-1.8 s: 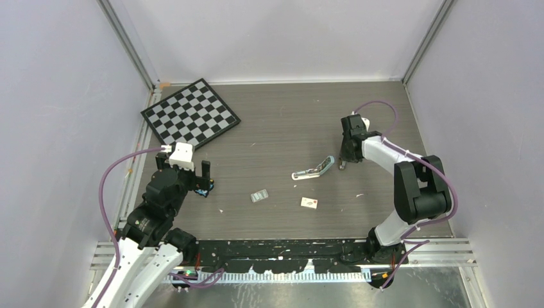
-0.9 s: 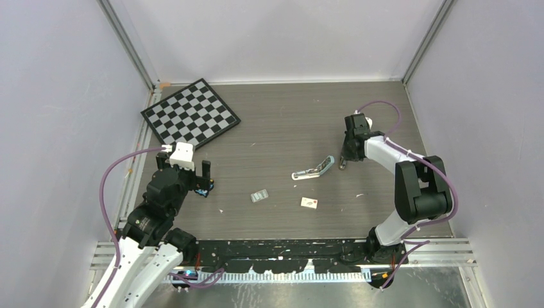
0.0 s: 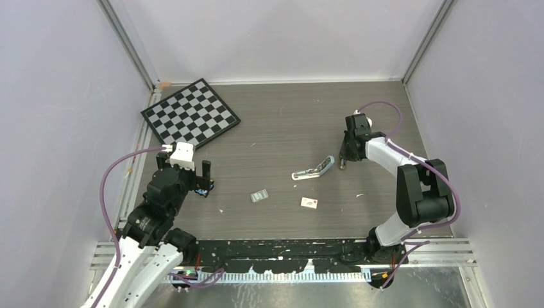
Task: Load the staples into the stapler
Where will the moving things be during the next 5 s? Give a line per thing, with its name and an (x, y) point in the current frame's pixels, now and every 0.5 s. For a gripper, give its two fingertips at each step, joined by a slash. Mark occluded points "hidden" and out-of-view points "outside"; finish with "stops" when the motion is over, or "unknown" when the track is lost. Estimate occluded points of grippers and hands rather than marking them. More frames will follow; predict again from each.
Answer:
robot's left gripper: (180, 161)/(209, 166) (180, 161)/(209, 166) (180, 161)/(209, 166) (180, 161)/(209, 166) (182, 161)/(211, 167) (183, 161)/(211, 167) (183, 161)/(211, 167) (183, 161)/(211, 167) (183, 161)/(211, 167) (191, 162)/(219, 167) (250, 151)/(261, 152)
robot's right gripper: (343, 157)/(346, 158) (343, 158)/(345, 159) (343, 158)/(344, 158) (345, 154)/(345, 154) (346, 149)/(347, 149) (343, 156)/(349, 158) (343, 159)/(347, 160) (344, 159)/(348, 160) (346, 157)/(349, 158) (347, 146)/(350, 147) (314, 132)/(317, 133)

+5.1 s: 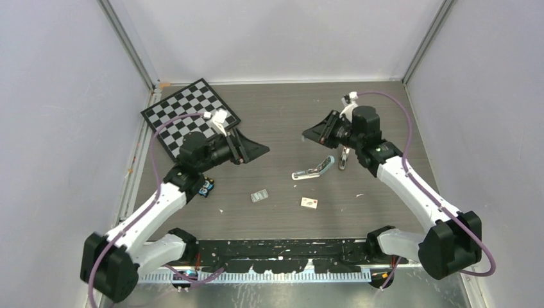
small strip of staples: (303, 138) (290, 139) (281, 140) (280, 140) (280, 140) (280, 140) (273, 141) (266, 141) hidden hidden hidden
robot's left gripper: (260, 148)/(268, 147) (278, 141)/(281, 140) (278, 141)/(280, 140) (280, 140)/(281, 139) (279, 140)/(280, 139) (279, 140)/(280, 140) (273, 144)/(274, 145) (261, 148)/(265, 149) (259, 167)/(264, 169) (259, 167)/(268, 171) (262, 165)/(269, 169)
robot's right gripper: (304, 134)/(306, 135) (283, 136)/(285, 137) (281, 137)/(282, 138) (280, 137)/(281, 138) (279, 137)/(281, 138) (279, 137)/(281, 138) (283, 137)/(292, 143) (299, 146)/(318, 153) (314, 144)/(336, 149) (316, 144)/(338, 149) (318, 144)/(341, 149)

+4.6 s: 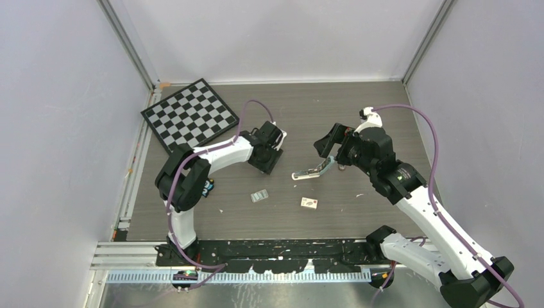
robot's left gripper: (260, 167)/(269, 172) (262, 167)/(268, 172) (264, 169)/(267, 171) (268, 170)/(270, 171) (291, 161)/(292, 163) (303, 165)/(304, 167) (305, 170)/(305, 172) stops
robot's right gripper: (316, 144)/(339, 149) (318, 144)/(341, 149) (319, 144)/(342, 149) (321, 145)/(344, 149) (326, 147)/(350, 152) (341, 147)/(366, 155) stops

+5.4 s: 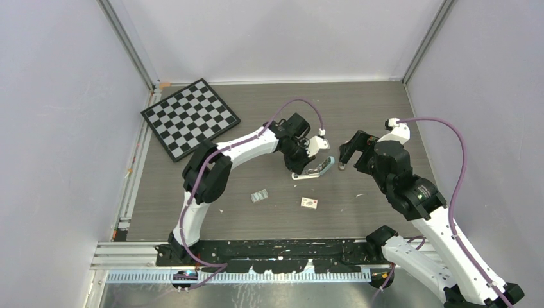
robot's left gripper: (301, 171)/(301, 173) (301, 171)/(301, 174) (300, 168)/(302, 175) (286, 156)/(291, 159) (293, 162)/(297, 163) (294, 165)/(298, 166) (292, 168)/(297, 169) (293, 172)/(297, 173) (291, 165)/(297, 166) (293, 166)/(297, 167) (296, 167)/(298, 167)
robot's right gripper: (342, 147)/(367, 155) (342, 147)/(367, 155) (340, 147)/(366, 155) (332, 148)/(351, 154) (327, 153)/(342, 159) (326, 157)/(337, 160) stops

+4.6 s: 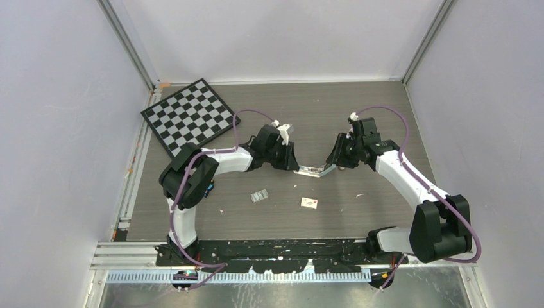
light blue stapler: (315, 170) (314, 170) (312, 169) (311, 168) (309, 168) (309, 168) (309, 168) (309, 169) (309, 170) (308, 170) (301, 166)
robot's left gripper: (294, 166)/(298, 167) (296, 167)/(298, 167) (297, 167)/(298, 167) (297, 167)/(298, 167) (293, 164)/(295, 164) (290, 161)/(295, 160) (294, 165)/(298, 165) (295, 166)/(297, 166) (266, 138)/(273, 137) (242, 159)/(250, 159) (239, 184)/(245, 183)
robot's right gripper: (328, 161)/(335, 163) (326, 158)/(333, 160) (315, 158)/(323, 159) (306, 156)/(316, 158) (302, 156)/(311, 157) (306, 158)/(313, 159) (307, 165)/(313, 166) (307, 163)/(313, 164) (302, 161)/(318, 159) (297, 172)/(310, 167) (290, 163)/(296, 159)

